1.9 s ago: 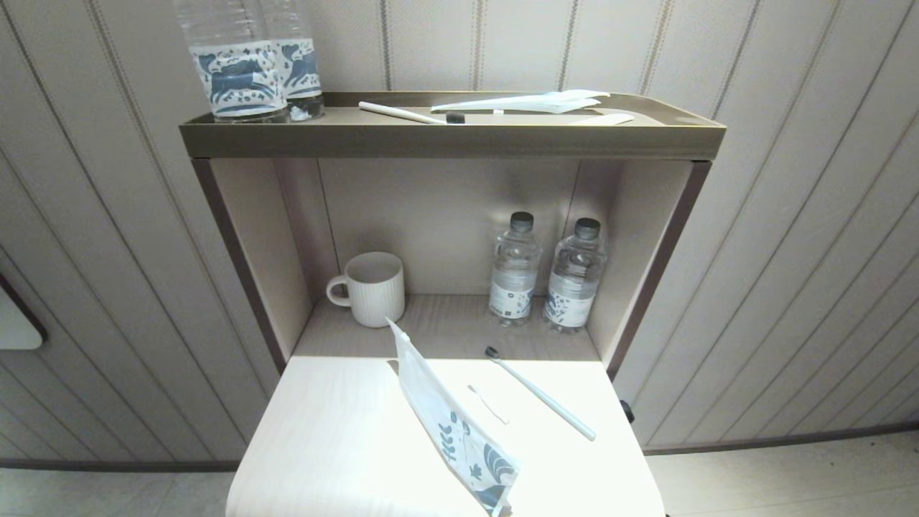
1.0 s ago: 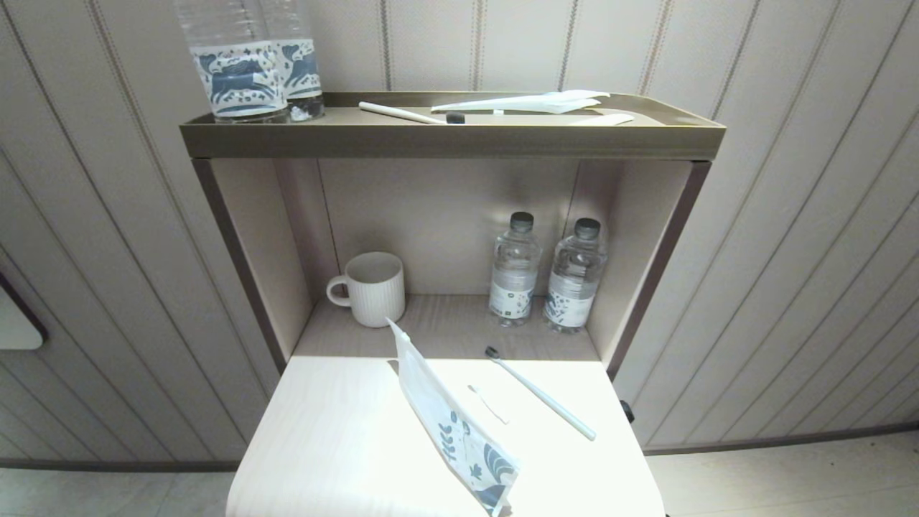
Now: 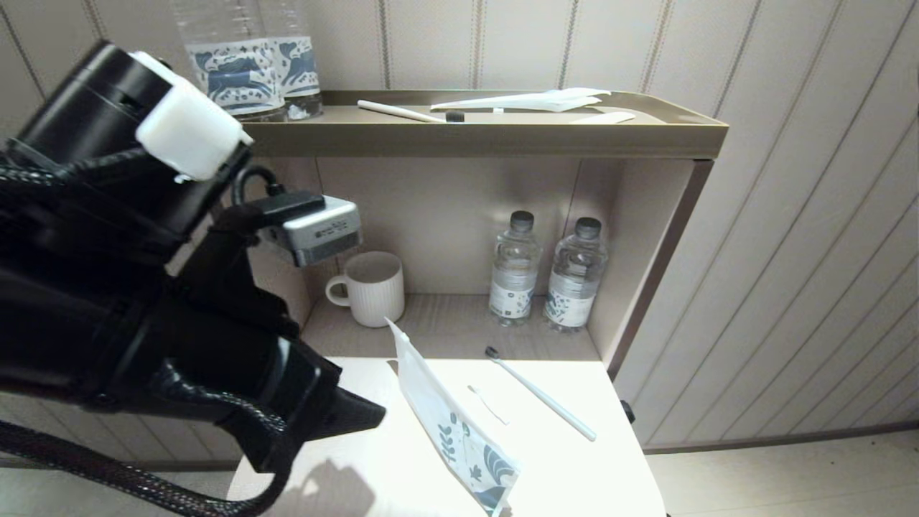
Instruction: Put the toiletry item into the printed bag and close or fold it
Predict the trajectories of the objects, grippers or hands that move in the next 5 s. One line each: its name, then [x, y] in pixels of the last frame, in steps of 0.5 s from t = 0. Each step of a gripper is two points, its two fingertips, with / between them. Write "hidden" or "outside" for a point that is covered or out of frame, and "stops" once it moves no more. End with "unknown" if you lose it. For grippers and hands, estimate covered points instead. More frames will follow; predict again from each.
white zip bag with blue print: [454, 428] [454, 428] [454, 428] [454, 428] [454, 428] [454, 428] [455, 428] [460, 425] [463, 399] [460, 358] [455, 345]
small white toothpaste tube: [491, 402] [491, 402] hidden hidden hidden hidden hidden [551, 438] [570, 468] [580, 483] [580, 483]
robot's left gripper: [337, 370]/[383, 410] [366, 378]/[449, 420] [395, 388]/[487, 419] [414, 379]/[507, 409] [411, 388]/[504, 422] [417, 389]/[507, 427] [411, 400]/[495, 439] [451, 421]/[455, 423] [453, 396]/[455, 397] [439, 359]/[441, 360] [432, 351]/[434, 351]

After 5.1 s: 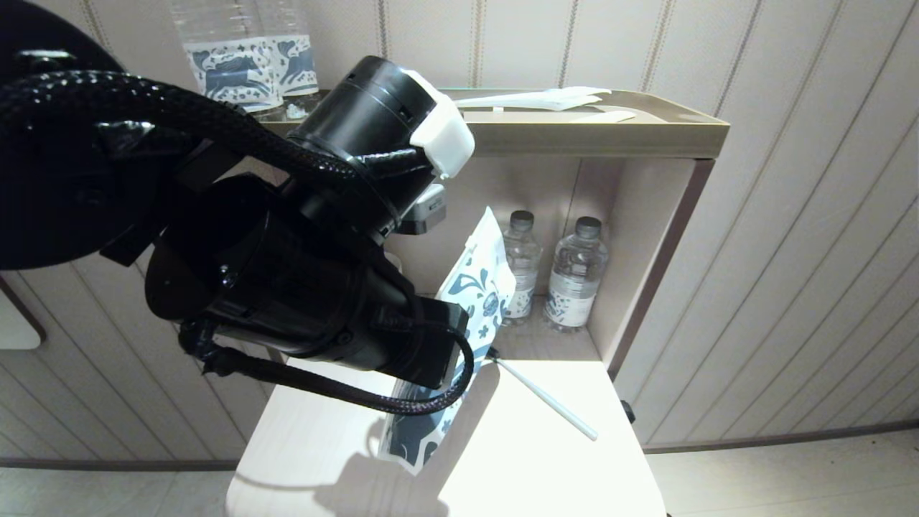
white zip bag with blue print: [454, 343] [469, 370] [483, 397] [489, 416] [492, 434] [497, 450] [507, 460] [518, 467] [532, 462] [535, 461] [538, 465]
robot's left gripper: [431, 347]/[433, 348] [432, 347]/[434, 348] [451, 400]/[453, 401] [463, 431]/[465, 433] [462, 450]/[464, 453] [422, 422]/[422, 425] [423, 441]/[423, 444] [430, 461]/[431, 464] [446, 456]/[447, 460] [450, 458]/[450, 461] [447, 468]/[448, 472]
robot's right gripper: outside outside outside outside outside [841, 372]/[842, 369] [692, 418]/[663, 346] [671, 452]/[606, 345] [647, 442]/[586, 338] [619, 449]/[563, 343] [573, 459]/[528, 354]

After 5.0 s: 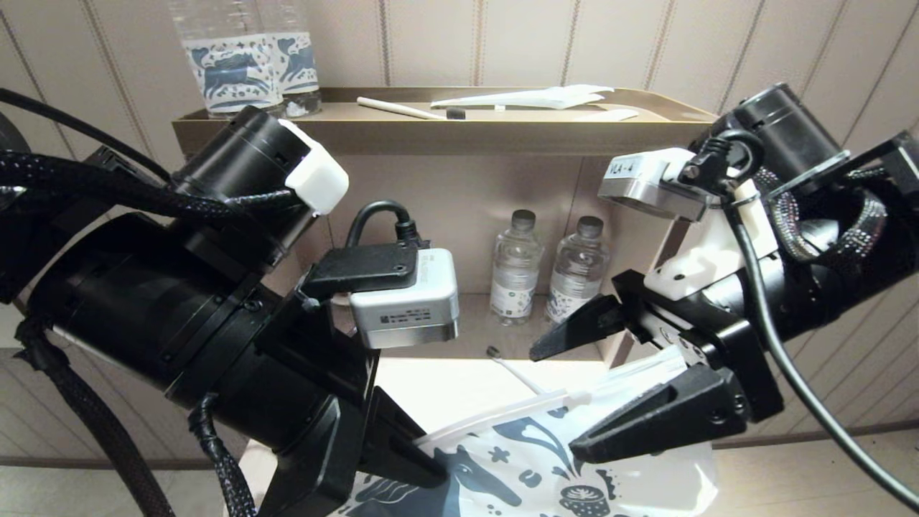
white zip bag with blue print: [538, 465] [538, 458] [543, 434] [551, 448] [569, 472] [575, 487] stops
robot's left gripper: [447, 468]/[448, 472] [445, 473]/[445, 476] [465, 470]/[465, 473] [462, 483]/[462, 487] [502, 367]/[536, 451] [516, 321]/[596, 390] [539, 320]/[641, 406] [545, 333]/[654, 434] [562, 339]/[664, 435] [610, 390]/[615, 396] [599, 406]/[604, 412]
robot's right gripper: [573, 459]/[528, 354] [561, 448]/[524, 361] [543, 399]/[542, 395] [545, 402]/[544, 398] [566, 431]/[564, 427] [567, 438]/[564, 433] [568, 451]/[565, 445] stops

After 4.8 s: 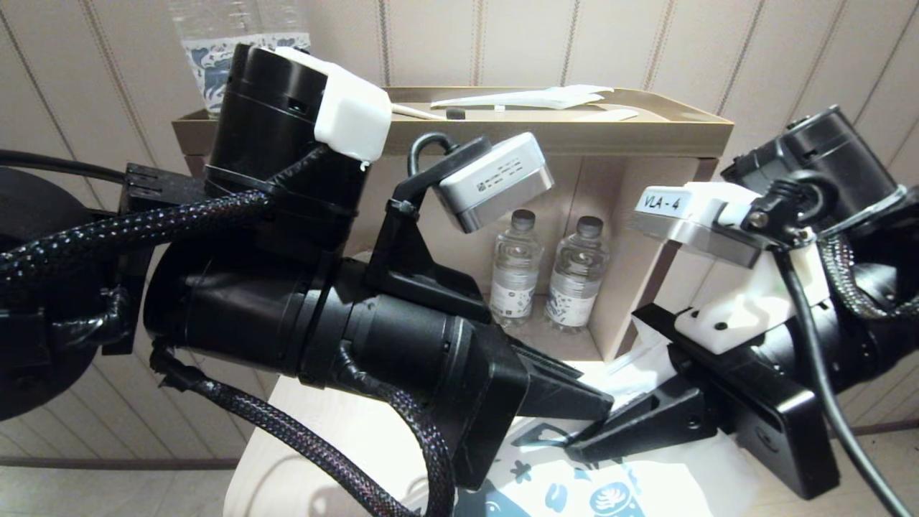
white zip bag with blue print: [570, 491] [590, 491] [608, 483] [620, 479] [630, 478] [633, 476] [630, 466] [626, 451] [628, 442] [633, 430] [630, 412]
robot's left gripper: [608, 393]/[614, 399] [564, 435]/[569, 442] [502, 469]/[505, 476] [447, 489]/[450, 495] [424, 499]/[426, 505] [450, 483]/[452, 489] [432, 440]/outside [358, 399]/[378, 470] [336, 401]/[365, 464] [360, 389]/[394, 449] [431, 381]/[471, 464]
robot's right gripper: [567, 457]/[565, 452] [588, 445]/[585, 440] [614, 441]/[611, 435] [639, 428]/[635, 422] [655, 438]/[651, 432] [651, 427]/[647, 421] [655, 422]/[651, 417] [650, 400]/[647, 395] [659, 389]/[656, 385] [659, 386]/[657, 382] [659, 359]/[657, 356]

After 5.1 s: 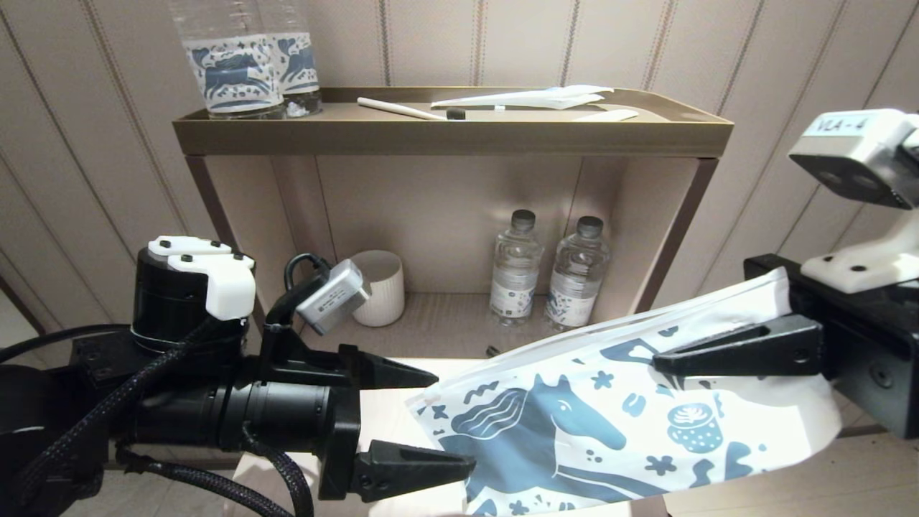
white zip bag with blue print: [627, 406] [618, 410] [619, 406] [638, 397] [657, 388] [673, 373] [687, 354] [668, 354] [642, 345] [618, 335] [630, 337]
robot's left gripper: [438, 378]/[480, 461] [455, 368]/[499, 450] [461, 379]/[507, 468] [465, 371]/[519, 446] [474, 368]/[539, 426] [500, 349]/[595, 397] [489, 361]/[579, 414] [454, 331]/[529, 362] [454, 346]/[528, 379] [451, 352]/[520, 399] [432, 335]/[491, 373]
robot's right gripper: [656, 360]/[654, 356] [647, 365]/[644, 362] [650, 361]/[647, 357] [669, 360]/[666, 356] [704, 342]/[700, 338] [724, 319]/[720, 315] [757, 298]/[753, 295] [717, 317]/[714, 314] [634, 324]/[633, 321] [647, 300]/[645, 298] [666, 305]/[664, 302]

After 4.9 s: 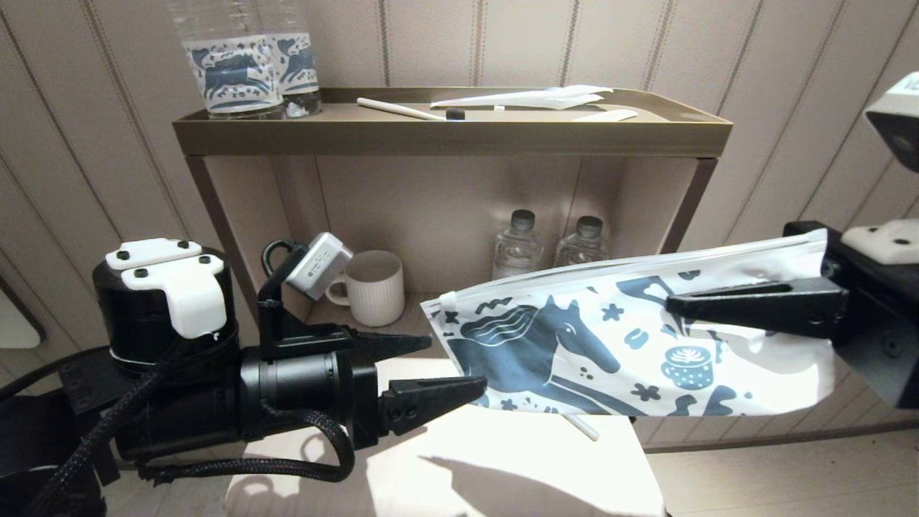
white zip bag with blue print: [632, 335] [616, 352] [608, 358] [601, 359] [600, 358] [598, 363] [582, 378] [576, 385] [562, 369] [547, 352] [526, 327]
robot's left gripper: [430, 339]/[489, 378] [449, 321]/[508, 358] [456, 334]/[514, 381] [461, 330]/[518, 380] [475, 347]/[505, 375] [489, 363]/[490, 365] [485, 375]/[487, 377] [487, 389]/[489, 391] [493, 396]/[494, 397] [479, 382]/[481, 383] [446, 332]/[447, 333]
robot's right gripper: [669, 299]/[667, 296] [653, 320]/[651, 316] [646, 323]/[644, 320] [637, 329]/[635, 325] [634, 325]/[632, 321] [629, 335]/[627, 331] [608, 357]/[607, 354] [594, 366]/[592, 363] [576, 381]/[568, 346] [619, 393]/[595, 325] [681, 395]/[652, 322]

